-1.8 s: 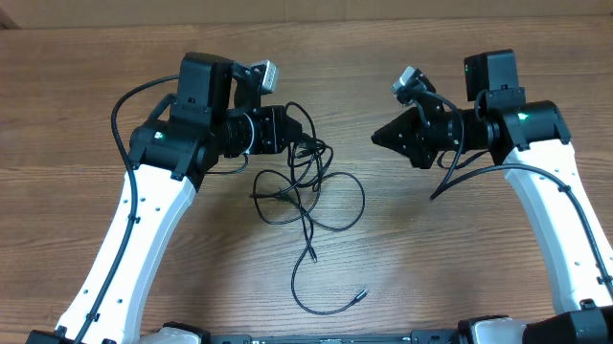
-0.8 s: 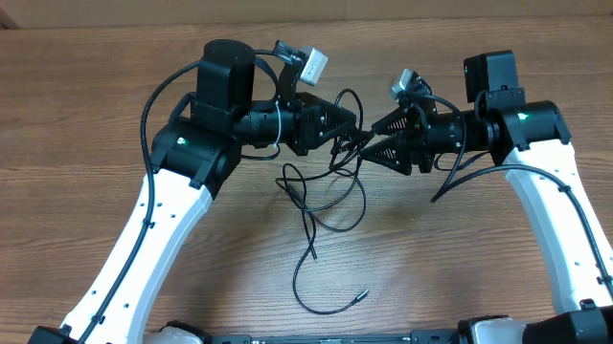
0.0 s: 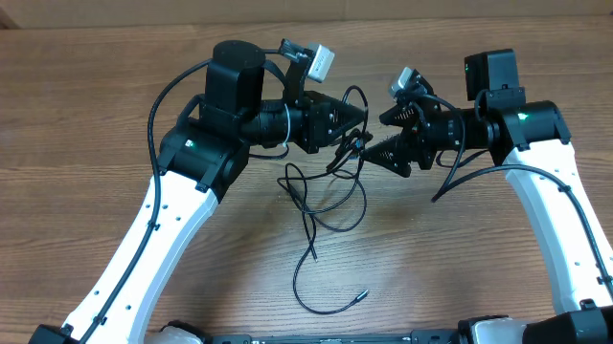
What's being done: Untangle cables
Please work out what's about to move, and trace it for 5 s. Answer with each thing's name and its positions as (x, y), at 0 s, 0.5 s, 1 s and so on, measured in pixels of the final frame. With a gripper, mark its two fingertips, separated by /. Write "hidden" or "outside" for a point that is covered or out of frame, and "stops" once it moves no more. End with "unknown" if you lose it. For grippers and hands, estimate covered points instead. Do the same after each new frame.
black USB cable: (328, 164) (332, 168) (333, 169) (326, 167) (330, 166) (322, 161) (316, 161) (313, 162) (310, 164) (306, 166) (320, 166)
robot's left gripper: (363, 116)/(363, 116) (373, 130)/(373, 131) (375, 137)/(375, 137) (352, 117)/(352, 117) (356, 120)/(356, 120) (337, 103)/(337, 103) (336, 87)/(336, 87) (335, 82)/(335, 82) (336, 87)/(336, 87) (346, 101)/(346, 102) (352, 119)/(352, 119)
robot's right gripper: (364, 154)/(379, 121) (365, 130)/(392, 97) (379, 117)/(419, 111) (367, 139)/(400, 126) (355, 168)/(355, 139) (349, 170)/(349, 157) (328, 193)/(328, 182) (327, 187)/(338, 152) (344, 146)/(382, 140) (323, 150)/(353, 152) (328, 159)/(329, 159)

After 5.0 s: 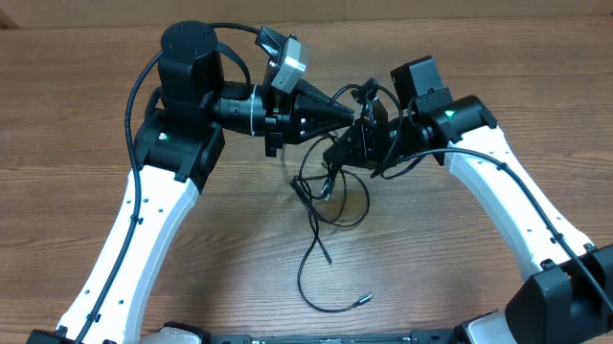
black cable with silver plugs: (320, 205) (329, 197) (329, 195) (331, 193) stops
black USB cable: (320, 166) (335, 156) (334, 155) (336, 151) (336, 148) (335, 148) (335, 147) (340, 143) (341, 144) (340, 148) (338, 150)
thin black cable: (336, 191) (347, 185) (348, 184) (350, 179) stops
robot's left gripper: (352, 119)/(352, 119) (309, 138)/(309, 138) (212, 135)/(263, 130) (304, 137)/(321, 179) (343, 148)/(346, 190) (355, 156)/(355, 157) (365, 156)/(365, 169) (367, 137)/(368, 164) (389, 165)/(389, 165) (384, 156)/(384, 156) (325, 122)/(327, 124)
robot's right gripper: (328, 159)/(329, 159) (365, 149)/(365, 150) (365, 151)/(365, 151) (374, 118)/(374, 118) (369, 117)/(369, 117) (369, 118)/(369, 118) (369, 117)/(369, 117) (374, 109)/(374, 109) (368, 112)/(368, 112) (376, 116)/(376, 116) (375, 126)/(375, 126)

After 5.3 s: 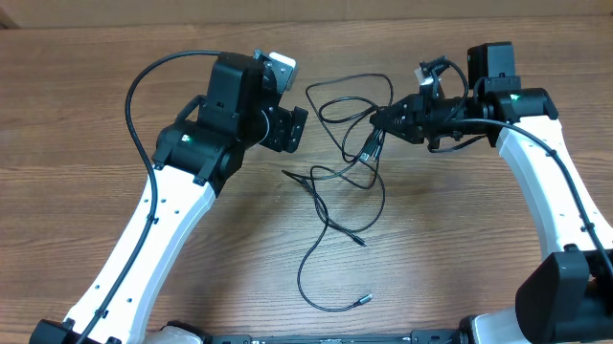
black cable with silver plugs: (332, 189) (327, 188) (318, 192) (315, 194) (315, 194) (313, 194) (311, 195) (324, 195) (344, 197) stops
black USB cable: (337, 151) (329, 146) (318, 148) (313, 148) (313, 148) (312, 149) (311, 150) (329, 145) (365, 135) (369, 149) (369, 151)
thin black cable: (354, 179) (351, 180) (345, 186) (343, 188) (343, 188) (342, 189) (341, 189) (366, 160) (416, 105) (449, 150) (497, 190)
robot's left gripper: (264, 100)/(305, 117) (318, 80)/(352, 110) (270, 79)/(300, 87) (224, 115)/(272, 118) (216, 115)/(265, 117) stops
robot's right gripper: (373, 122)/(373, 122) (366, 114)/(366, 114) (365, 114)/(370, 118) (369, 140)/(404, 155) (368, 146)/(393, 180) (342, 166)/(361, 192) (347, 179)/(347, 179) (386, 113)/(386, 113) (454, 30)/(454, 30) (501, 143)/(501, 143) (562, 151)/(562, 151)

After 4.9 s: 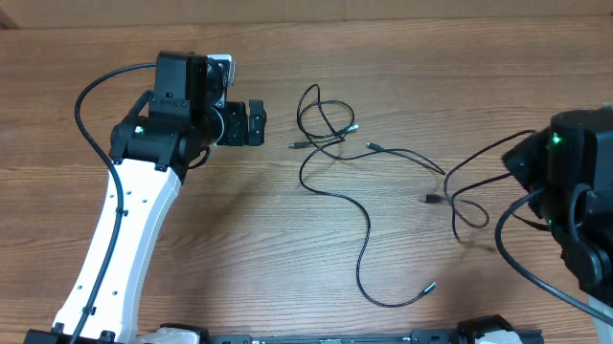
black USB cable: (369, 151) (369, 151) (369, 151) (369, 151) (369, 151) (369, 151) (369, 151) (369, 151) (369, 152) (367, 151) (401, 129)
thin black cable: (481, 183) (564, 214) (596, 231) (592, 243) stops
robot's right gripper: (529, 150)/(529, 150) outside outside outside outside outside (496, 104)/(532, 134) (389, 132)/(427, 119) (372, 160)/(397, 146) (380, 166)/(380, 166) (427, 95)/(427, 95)

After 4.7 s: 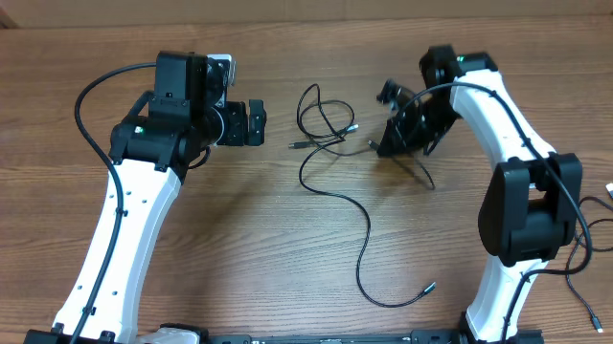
black cable with silver plugs: (343, 195) (361, 189) (379, 183) stops
black USB cable: (366, 151) (424, 115) (482, 79) (555, 79) (570, 92) (570, 109) (568, 125) (567, 137) stops
robot's right gripper: (382, 151)/(382, 151) (464, 37)/(464, 37) outside outside outside outside outside outside (551, 62)/(590, 91) (421, 47)/(458, 72) (352, 83)/(395, 108)

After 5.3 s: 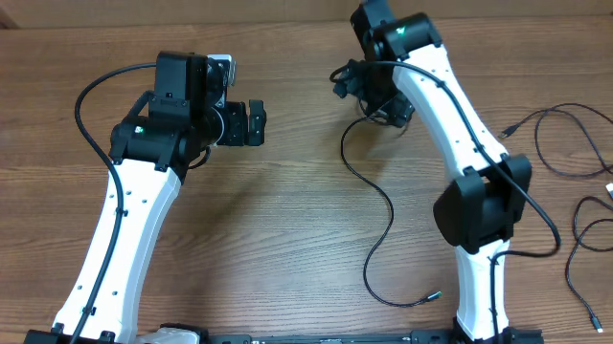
black cable with silver plugs: (382, 182) (391, 198) (395, 187) (473, 82) (575, 29) (544, 78) (543, 86) (546, 94) (550, 99) stops
robot's right gripper: (347, 101)/(388, 123) (366, 140)/(367, 140) (376, 118)/(376, 118) outside outside outside (565, 51)/(565, 51) (528, 56)/(562, 85) (545, 21)/(586, 54) (513, 39)/(551, 75) (427, 65)/(469, 88)

